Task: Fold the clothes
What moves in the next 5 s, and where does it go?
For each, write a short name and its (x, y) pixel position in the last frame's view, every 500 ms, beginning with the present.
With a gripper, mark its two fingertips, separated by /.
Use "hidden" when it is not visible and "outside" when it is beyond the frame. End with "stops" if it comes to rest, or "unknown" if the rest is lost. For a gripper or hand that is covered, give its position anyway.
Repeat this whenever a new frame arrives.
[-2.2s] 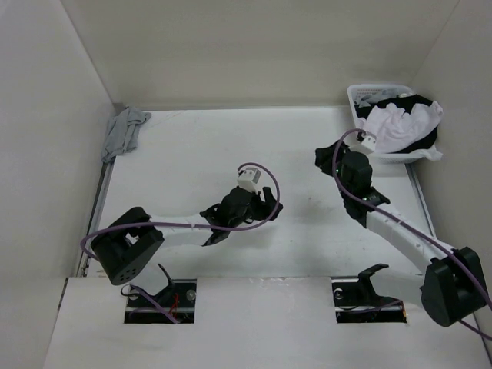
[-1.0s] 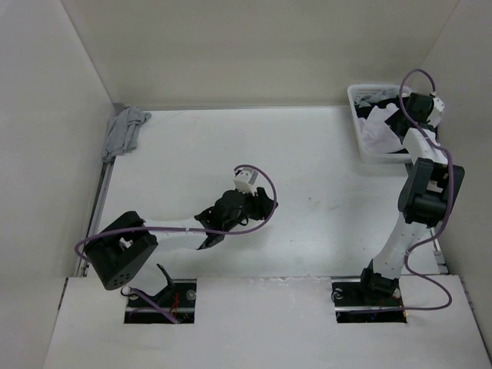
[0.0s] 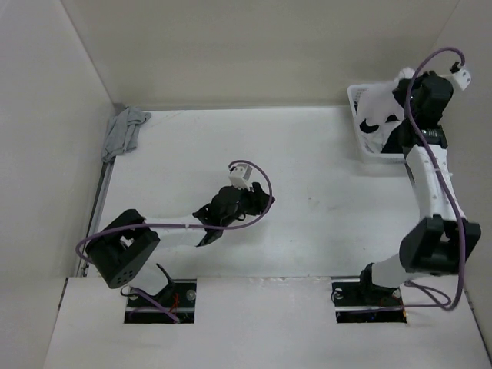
white tank top: (387, 105) (314, 117) (263, 198) (263, 198) (263, 198) (258, 207) (252, 220) (247, 175) (250, 152) (260, 191) (261, 192)
robot's left gripper: (263, 195)/(273, 197) (217, 173)/(227, 169) (212, 185)/(222, 181) (217, 191)/(227, 187) (218, 180)/(224, 176) (221, 172)/(223, 171) (203, 173)/(205, 172) (204, 161)/(206, 160) (191, 157)/(198, 153) (195, 192)/(204, 186) (257, 149)/(263, 148)
robot's right gripper: (403, 76)/(403, 76) (345, 64)/(345, 64) (264, 156)/(273, 159) (287, 215)/(297, 217) (292, 227)/(298, 230) (303, 209)/(303, 209) (306, 206)/(306, 206) (293, 172)/(293, 172) (273, 189)/(273, 189) (295, 220)/(296, 220) (313, 193)/(319, 197)

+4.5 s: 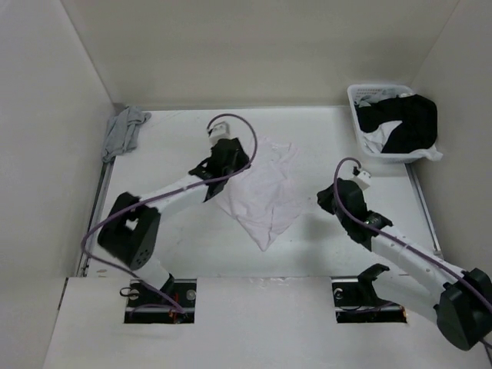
white tank top: (261, 192) (261, 192) (261, 192) (259, 195) (258, 196) (257, 196) (250, 196) (249, 194) (248, 191) (263, 167) (268, 160)
robot's left gripper: (237, 160)/(247, 157) (257, 157)/(262, 157) (257, 162)/(264, 163) (255, 169)/(264, 169) (259, 169)/(265, 169) (259, 167)/(261, 167) (212, 175)/(213, 175) (183, 205)/(186, 203) (179, 204)/(185, 197) (188, 211)/(197, 205) (220, 186)/(230, 182)
robot's right gripper: (319, 193)/(321, 194) (306, 195)/(312, 199) (296, 200)/(304, 205) (290, 204)/(298, 208) (292, 207)/(300, 211) (293, 211)/(293, 211) (285, 225)/(285, 225) (280, 215)/(293, 216) (282, 199)/(285, 200) (290, 127)/(299, 131) (278, 187)/(282, 187)

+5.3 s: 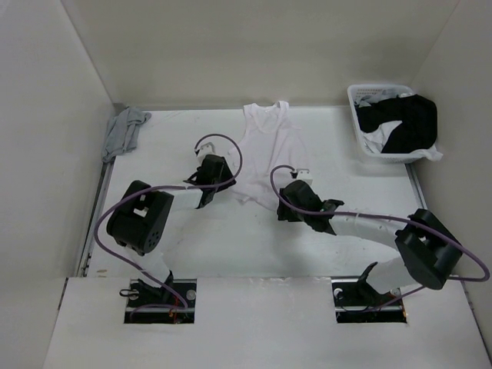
white tank top: (268, 160) (268, 160) (265, 159) (259, 172) (260, 173) (261, 175) (261, 175) (261, 175) (261, 175) (257, 175) (243, 172)
robot's left gripper: (222, 181)/(233, 177) (232, 174)/(233, 173) (217, 161)/(219, 161) (182, 202)/(188, 198) (193, 216)/(199, 212) (191, 219)/(198, 215) (193, 220)/(199, 217) (196, 216)/(198, 214) (195, 214)/(197, 213) (188, 180)/(190, 179) (133, 124)/(135, 123)
robot's right gripper: (278, 211)/(291, 211) (289, 205)/(290, 205) (278, 212)/(286, 208) (280, 217)/(292, 217) (285, 211)/(285, 211) (296, 225)/(305, 225) (287, 231)/(295, 232) (287, 234)/(296, 236) (287, 235)/(289, 236) (294, 214)/(294, 214) (353, 137)/(353, 137)

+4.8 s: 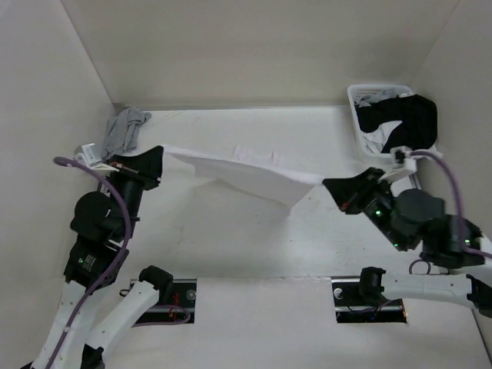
white tank top: (250, 175) (231, 166) (240, 151) (236, 67) (245, 135) (245, 185) (246, 183) (246, 166) (246, 151) stops
robot's left gripper: (160, 146)/(162, 145) (127, 93)/(129, 92) (165, 74)/(167, 73) (141, 31)/(143, 29) (175, 145)/(176, 143) (175, 205)/(176, 204) (180, 180)/(181, 179) (195, 121)/(197, 120) (194, 119)/(200, 114) (190, 173)/(196, 167) (194, 174)/(197, 170)
robot's right gripper: (324, 178)/(324, 178) (345, 103)/(345, 103) (297, 57)/(297, 57) (323, 23)/(323, 23) (300, 162)/(300, 162) (291, 251)/(291, 251) (300, 205)/(300, 205) (301, 140)/(301, 140) (297, 123)/(303, 127) (289, 176)/(296, 179) (285, 184)/(294, 187)

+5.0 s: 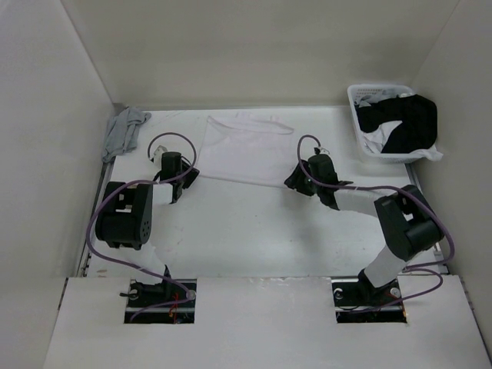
white tank top: (246, 151) (246, 151) (245, 151) (244, 172) (244, 210) (246, 219) (245, 207) (243, 192) (242, 193) (242, 199) (241, 200)
robot's left gripper: (194, 175)/(197, 171) (195, 171)/(196, 170) (194, 173)/(195, 171) (192, 163)/(193, 161) (161, 163)/(162, 162) (186, 177)/(187, 176) (194, 147)/(196, 145) (190, 164)/(191, 163) (184, 187)/(185, 185) (176, 203)/(178, 198) (237, 190)/(242, 188)
robot's right gripper: (286, 182)/(294, 185) (286, 185)/(290, 187) (288, 184)/(288, 184) (297, 181)/(297, 181) (336, 184)/(336, 184) (309, 185)/(309, 185) (299, 154)/(299, 154) (299, 170)/(299, 170) (290, 210)/(290, 210) (286, 222)/(295, 224) (284, 202)/(294, 206)

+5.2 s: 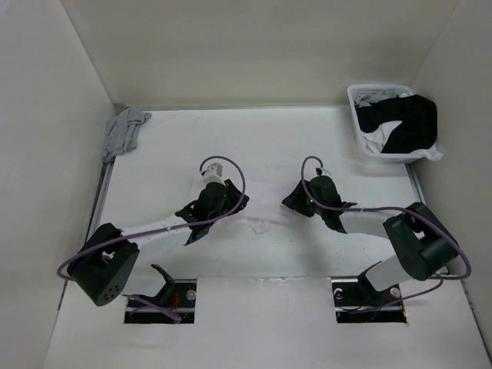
white tank top: (241, 200) (243, 201) (254, 205) (277, 209) (268, 206) (259, 204) (254, 202) (254, 200) (250, 202) stops
robot's left gripper: (242, 198)/(247, 196) (243, 220)/(248, 219) (242, 212)/(246, 210) (234, 207)/(238, 205) (214, 193)/(218, 190) (212, 194)/(216, 191) (234, 193)/(240, 191) (230, 190)/(234, 187) (225, 197)/(230, 193) (212, 182)/(223, 178) (183, 202)/(195, 194)
robot's right gripper: (283, 202)/(291, 206) (281, 204)/(285, 206) (294, 208)/(294, 208) (305, 195)/(305, 195) (254, 177)/(254, 177) (229, 183)/(236, 184) (245, 183)/(245, 183) (250, 179)/(250, 179) (250, 169)/(250, 169) (263, 172)/(274, 174) (288, 178)/(304, 181)

